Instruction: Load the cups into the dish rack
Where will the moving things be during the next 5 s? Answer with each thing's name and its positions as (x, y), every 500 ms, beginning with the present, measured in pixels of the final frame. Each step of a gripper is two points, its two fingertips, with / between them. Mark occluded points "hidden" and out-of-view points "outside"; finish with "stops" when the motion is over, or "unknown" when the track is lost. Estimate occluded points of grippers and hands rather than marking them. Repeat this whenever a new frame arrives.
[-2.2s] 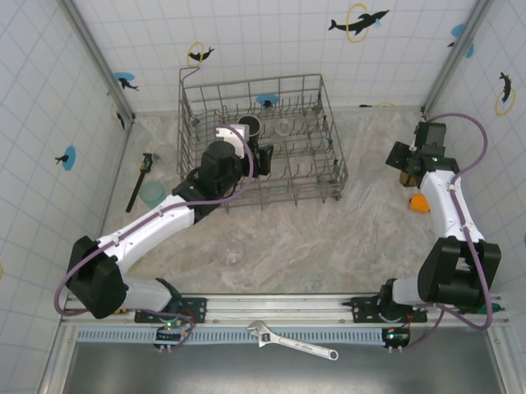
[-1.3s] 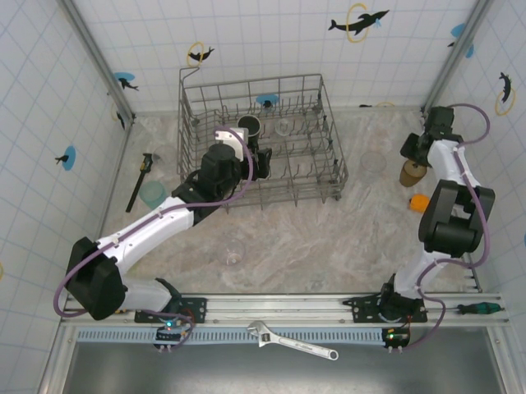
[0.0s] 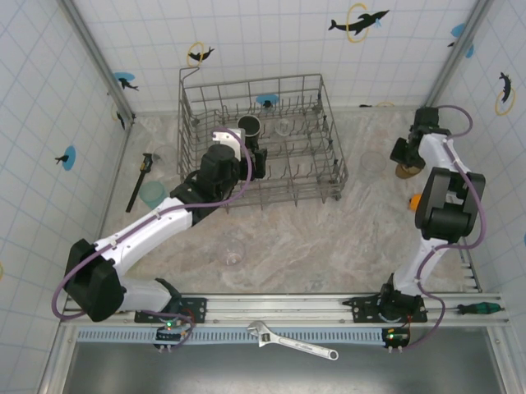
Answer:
amber plastic cup: (409, 166) (402, 147) (391, 138) (370, 129) (337, 127) (323, 127) (308, 128) (300, 125) (298, 122) (301, 117) (307, 108)
robot's left gripper: (236, 149)/(265, 151) (239, 149)/(268, 151) (241, 148)/(270, 151) (243, 148)/(272, 149) (240, 142)/(266, 136) (257, 132)/(276, 121) (274, 129)/(284, 113) (280, 129)/(286, 111) (290, 126)/(294, 110) (293, 121)/(296, 109) (302, 87)/(310, 78)
robot's right gripper: (399, 159)/(400, 160) (393, 140)/(394, 141) (384, 139)/(385, 139) (365, 124)/(366, 124) (334, 123)/(334, 124) (322, 124)/(322, 124) (311, 127)/(311, 127) (306, 126)/(306, 126) (304, 122)/(304, 122) (304, 118)/(303, 118) (323, 109)/(326, 111)

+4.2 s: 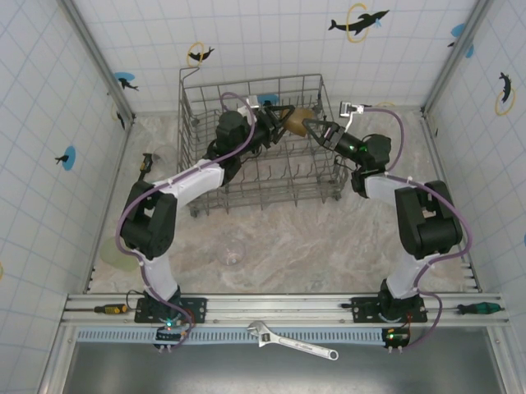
amber plastic cup: (298, 121) (304, 113) (310, 104) (312, 102) (312, 110) (314, 114) stops
robot's left gripper: (292, 122)/(295, 110) (298, 114)/(302, 103) (305, 81)/(315, 73) (302, 98)/(314, 93) (299, 101)/(313, 99) (301, 105)/(315, 105) (308, 108)/(324, 111) (307, 109)/(323, 113) (308, 110)/(324, 115) (306, 103)/(322, 108) (304, 106)/(321, 111)
robot's right gripper: (304, 120)/(304, 120) (305, 117)/(305, 118) (335, 108)/(345, 109) (357, 123)/(377, 127) (361, 128)/(382, 133) (363, 128)/(384, 133) (364, 126)/(387, 131) (365, 126)/(387, 130) (364, 127)/(385, 131) stops

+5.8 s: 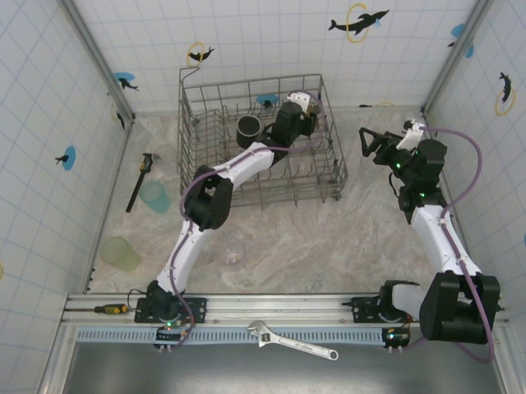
robot's left gripper: (300, 109)/(316, 113) (301, 106)/(317, 110) (303, 115)/(319, 119) (298, 112)/(323, 119) (294, 84)/(323, 90) (255, 108)/(286, 112) (207, 135)/(240, 129) (154, 157)/(182, 139) (141, 169)/(166, 148) (125, 187)/(146, 164) (132, 198)/(150, 176)
robot's right gripper: (362, 129)/(384, 133) (362, 129)/(384, 134) (361, 129)/(384, 134) (361, 129)/(383, 134) (359, 135)/(380, 141) (343, 150)/(367, 154) (332, 158)/(357, 160) (332, 160)/(358, 161) (330, 162)/(356, 162) (328, 163)/(353, 164) (326, 164)/(351, 165)

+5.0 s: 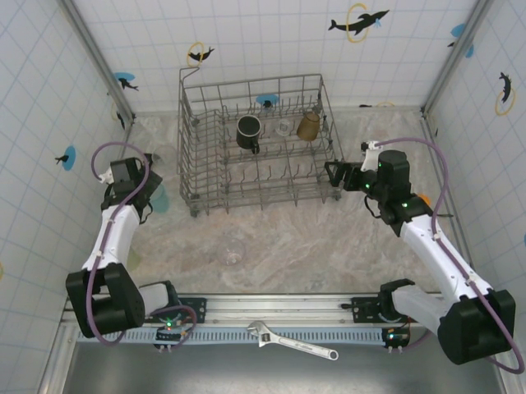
teal plastic cup: (155, 196) (155, 196) (156, 195) (154, 192) (153, 179) (153, 162) (153, 145) (174, 121) (210, 110) (237, 112) (254, 117)
robot's left gripper: (132, 198)/(150, 176) (140, 200)/(152, 183) (145, 199)/(150, 193) (149, 201)/(149, 201) (146, 197)/(147, 196) (145, 179)/(145, 179) (142, 157)/(142, 156) (160, 130)/(161, 130) (199, 112)/(199, 112) (234, 117)/(234, 116) (249, 122)/(249, 122)
robot's right gripper: (326, 164)/(351, 165) (326, 164)/(352, 164) (327, 163)/(353, 164) (327, 163)/(352, 164) (325, 163)/(351, 164) (323, 164)/(348, 165) (319, 165)/(344, 165) (311, 166)/(334, 168) (300, 153)/(320, 155) (290, 138)/(305, 146) (285, 118)/(292, 133)

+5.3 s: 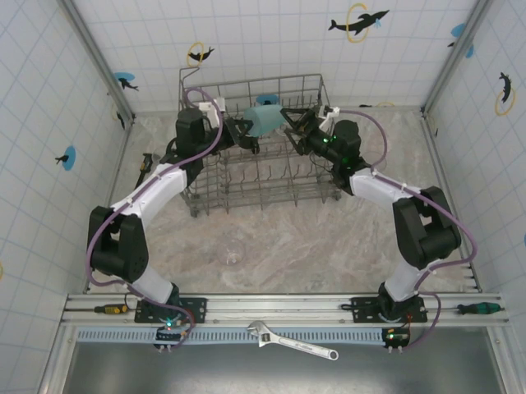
teal plastic cup: (264, 120) (267, 123) (266, 124) (265, 122) (263, 121) (251, 128) (241, 136) (237, 139) (236, 143) (237, 146) (237, 150)
robot's left gripper: (252, 124)/(252, 124) (255, 128)/(255, 128) (256, 127)/(257, 127) (235, 129)/(254, 124) (206, 121)/(232, 115) (150, 134)/(176, 121) (147, 154)/(173, 141) (145, 160)/(171, 146) (143, 161)/(167, 147) stops
robot's right gripper: (283, 110)/(285, 129) (275, 105)/(274, 126) (277, 107)/(275, 121) (275, 109)/(275, 122) (274, 109)/(280, 119) (253, 115)/(265, 120) (231, 123)/(247, 121) (224, 131)/(241, 125) (225, 138)/(241, 133) (227, 143)/(242, 138) (223, 144)/(241, 137)

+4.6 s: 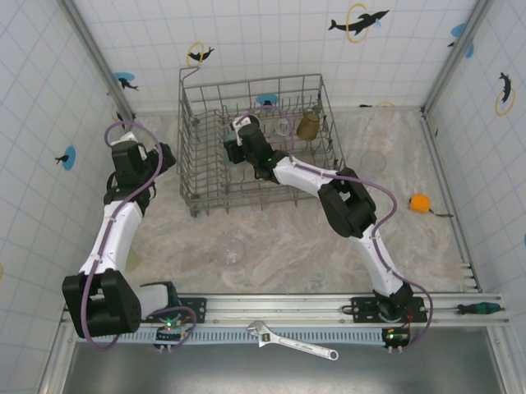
teal plastic cup: (237, 147) (237, 151) (237, 155) stops
robot's left gripper: (143, 162)/(167, 147) (143, 162)/(166, 147) (143, 162)/(166, 147) (140, 163)/(164, 147) (131, 177)/(153, 157) (114, 208)/(125, 178) (107, 228)/(115, 198) (111, 240)/(118, 210) (111, 252)/(116, 222) (114, 253)/(117, 234) (115, 249)/(116, 240)
robot's right gripper: (226, 142)/(242, 137) (221, 145)/(240, 138) (217, 144)/(240, 136) (216, 125)/(243, 116) (247, 140)/(275, 131) (279, 159)/(306, 152) (286, 160)/(313, 155) (281, 163)/(308, 157) stops

